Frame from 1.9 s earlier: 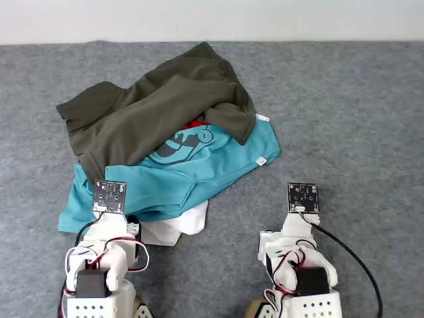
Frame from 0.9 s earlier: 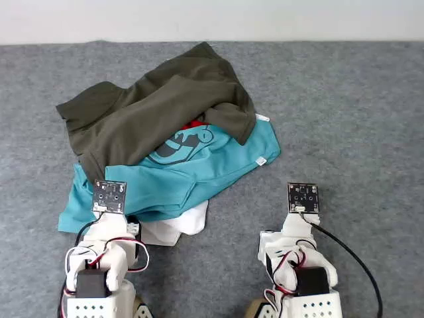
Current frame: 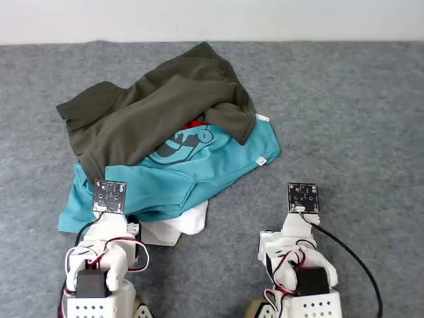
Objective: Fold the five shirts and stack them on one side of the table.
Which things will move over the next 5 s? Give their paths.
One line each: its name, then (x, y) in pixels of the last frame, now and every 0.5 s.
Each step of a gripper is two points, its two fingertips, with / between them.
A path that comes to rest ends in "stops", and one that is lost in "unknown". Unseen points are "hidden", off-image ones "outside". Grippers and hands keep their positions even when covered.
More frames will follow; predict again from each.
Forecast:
olive green shirt: (161, 111) (161, 111) (161, 111) (161, 111) (161, 111) (161, 111) (161, 111) (161, 111) (161, 111) (160, 111) (149, 110)
teal shirt: (170, 172) (170, 172) (170, 172) (170, 172) (170, 172) (169, 176) (168, 177) (168, 177) (169, 176) (169, 174) (157, 168)
red shirt: (182, 140) (182, 140) (182, 140) (182, 140) (182, 140) (182, 140) (182, 140) (182, 140) (181, 141) (180, 143) (166, 149)
left gripper: (114, 199)/(118, 199) (114, 199)/(118, 199) (114, 199)/(118, 199) (115, 198)/(119, 198) (112, 189)/(116, 190) (97, 174)/(102, 175) (101, 144)/(112, 152) (119, 148)/(145, 172) (135, 158)/(158, 181) (147, 166)/(156, 176) (142, 140)/(149, 147)

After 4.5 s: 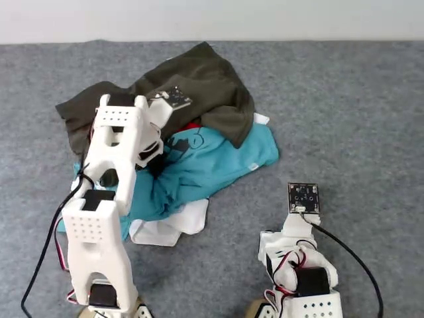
olive green shirt: (160, 111) (149, 110) (97, 124) (45, 139) (13, 142) hidden hidden hidden (13, 139) stops
teal shirt: (169, 174) (157, 168) (98, 179) (40, 190) (10, 195) (13, 196) stops
red shirt: (180, 143) (166, 149) (111, 171) (56, 193) (23, 210) (23, 212) (23, 212) (23, 212) (23, 212) (23, 212) hidden
white shirt: (176, 170) (176, 170) (176, 170) (176, 170) (176, 170) (176, 170) (176, 170) (176, 170) (176, 168) (177, 163) (143, 145)
left gripper: (147, 166)/(156, 176) (142, 140)/(149, 147) outside outside outside outside (57, 159)/(101, 171) (118, 180)/(156, 203) (158, 194)/(186, 217) (168, 198)/(177, 205) (94, 143)/(100, 147)

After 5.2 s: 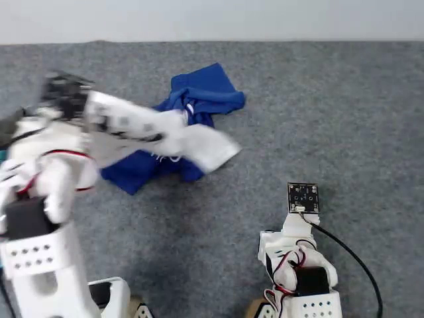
white shirt: (129, 138) (23, 171) (24, 191) (26, 211) (28, 222) stops
left gripper: (64, 121)/(70, 124) outside outside (5, 190)/(30, 191) (23, 208)/(47, 212) (22, 207)/(45, 210) (28, 201)/(51, 204) (69, 174)/(94, 179) (82, 157)/(108, 160) (86, 144)/(113, 142) (82, 147)/(107, 144)
right gripper: (286, 224)/(290, 224) (286, 224)/(290, 224) (286, 224)/(290, 224) (286, 224)/(290, 224) (286, 224)/(290, 224) (286, 224)/(290, 224) (284, 225)/(288, 225) (254, 236)/(258, 235) (249, 237)/(253, 236) (252, 235)/(256, 235) (252, 235)/(256, 235)

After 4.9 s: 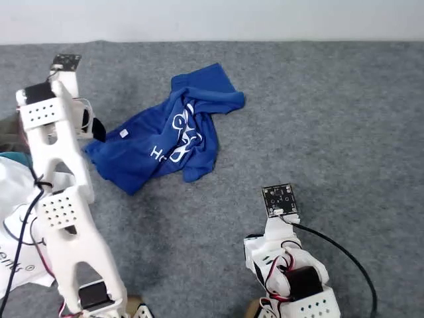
royal blue shirt: (168, 131) (168, 131) (169, 131) (167, 128) (165, 124) (170, 122) (170, 146) (169, 156) stops
left gripper: (79, 144)/(105, 141) (91, 158)/(115, 157) (111, 148)/(117, 147) (113, 119)/(119, 119) (114, 91)/(121, 92) (144, 74)/(151, 77) (144, 181)/(150, 185) (116, 207)/(122, 210) (104, 211)/(109, 213) stops
right gripper: (252, 235)/(256, 235) (252, 235)/(256, 235) (252, 235)/(256, 235) (250, 236)/(255, 235) (249, 236)/(253, 236) (264, 208)/(269, 207) (283, 172)/(287, 172) (271, 147)/(278, 147) (254, 123)/(273, 118) (231, 122)/(251, 113) (226, 134)/(238, 128)

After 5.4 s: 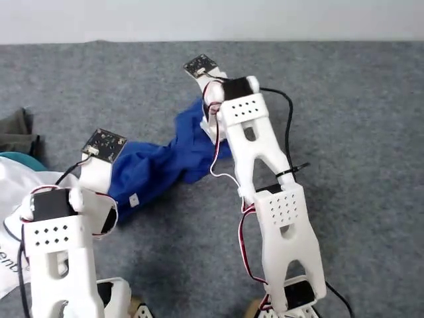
royal blue shirt: (170, 160) (179, 164) (187, 168) (187, 168) (188, 168) (188, 168) (188, 169) (187, 168) (184, 153) (191, 128) (225, 127)
left gripper: (104, 208)/(109, 211) (103, 206)/(108, 209) (101, 205)/(107, 207) (101, 205)/(107, 207) (103, 207)/(108, 209) (104, 208)/(109, 211) (103, 207)/(109, 209) (102, 203)/(107, 206) (90, 170)/(95, 172) (84, 114)/(89, 115) (74, 78)/(81, 82)
right gripper: (222, 144)/(229, 141) (238, 152)/(249, 147) (249, 157)/(264, 150) (241, 151)/(259, 142) (242, 144)/(261, 135) (244, 147)/(259, 140) (243, 156)/(254, 151) (244, 148)/(252, 144) (256, 116)/(262, 113) (287, 57)/(294, 53) (343, 52)/(356, 46)

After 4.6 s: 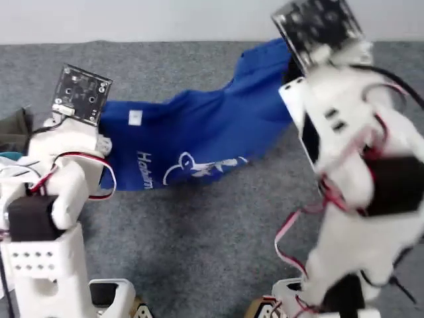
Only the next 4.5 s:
royal blue shirt: (197, 126) (232, 127) (242, 159) (242, 194) (230, 177) (224, 148) (224, 135) (224, 144) (225, 159) (226, 175)
left gripper: (89, 109)/(95, 111) (70, 70)/(78, 75) (45, 83)/(55, 87) (48, 110)/(58, 115) (96, 97)/(102, 100) (116, 66)/(122, 69) (131, 57)/(137, 59) (135, 78)/(140, 81) (137, 112)/(142, 115) (138, 146)/(144, 150)
right gripper: (293, 48)/(301, 44) (355, 53)/(370, 46) (423, 106)/(423, 101) (417, 153)/(423, 148) (354, 90)/(362, 87) (325, 31)/(333, 28) (317, 17)/(324, 15) (310, 49)/(317, 47) (303, 103)/(310, 100) (296, 156)/(302, 154)

